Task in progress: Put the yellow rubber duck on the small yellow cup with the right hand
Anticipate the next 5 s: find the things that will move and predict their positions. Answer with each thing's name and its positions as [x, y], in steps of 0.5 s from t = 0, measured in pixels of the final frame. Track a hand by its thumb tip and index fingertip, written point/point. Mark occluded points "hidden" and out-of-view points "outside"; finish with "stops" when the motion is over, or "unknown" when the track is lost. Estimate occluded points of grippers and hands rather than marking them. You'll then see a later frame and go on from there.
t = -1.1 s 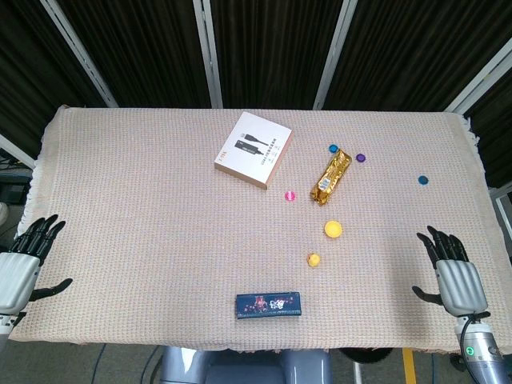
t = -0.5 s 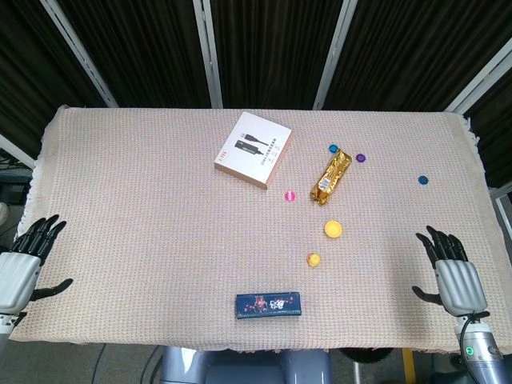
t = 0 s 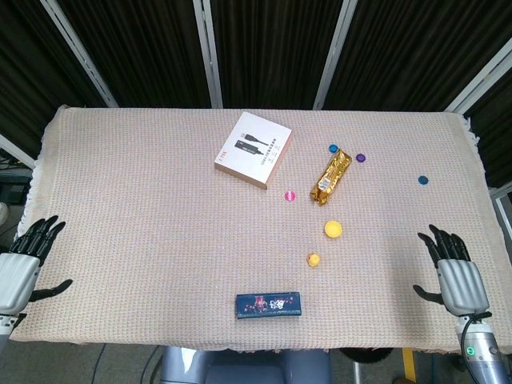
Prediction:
yellow rubber duck: [314, 259] [314, 259] [314, 259] [314, 259] [314, 259] [314, 260] [315, 260] [317, 252] [313, 232] [316, 223] [322, 224]
right robot hand: [414, 286]/[418, 234] [395, 269]/[398, 230] [348, 271]/[345, 235] [320, 275]/[317, 243] [310, 272]/[306, 247] [311, 269]/[308, 252] [312, 268]/[311, 253] [314, 259]/[312, 245] [311, 239]/[309, 225] [312, 231]/[311, 217] [318, 230]/[316, 217]

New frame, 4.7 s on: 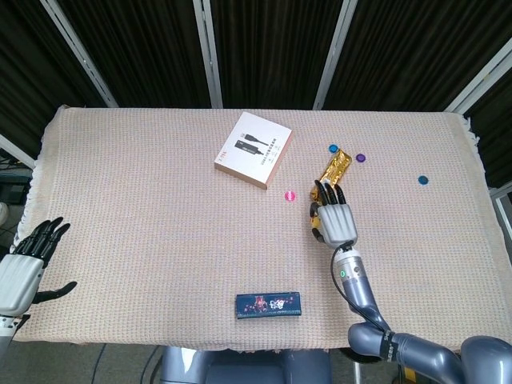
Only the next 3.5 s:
yellow rubber duck: [317, 222] [325, 225] [325, 230] [328, 229] [331, 228] [333, 225] stops
right robot hand: [314, 229]/[312, 215] [322, 231]/[319, 218] [322, 237]/[320, 224] [325, 236]/[324, 222] [329, 236]/[329, 222] [332, 233]/[331, 219] [330, 234]/[328, 215] [340, 237]/[337, 194]

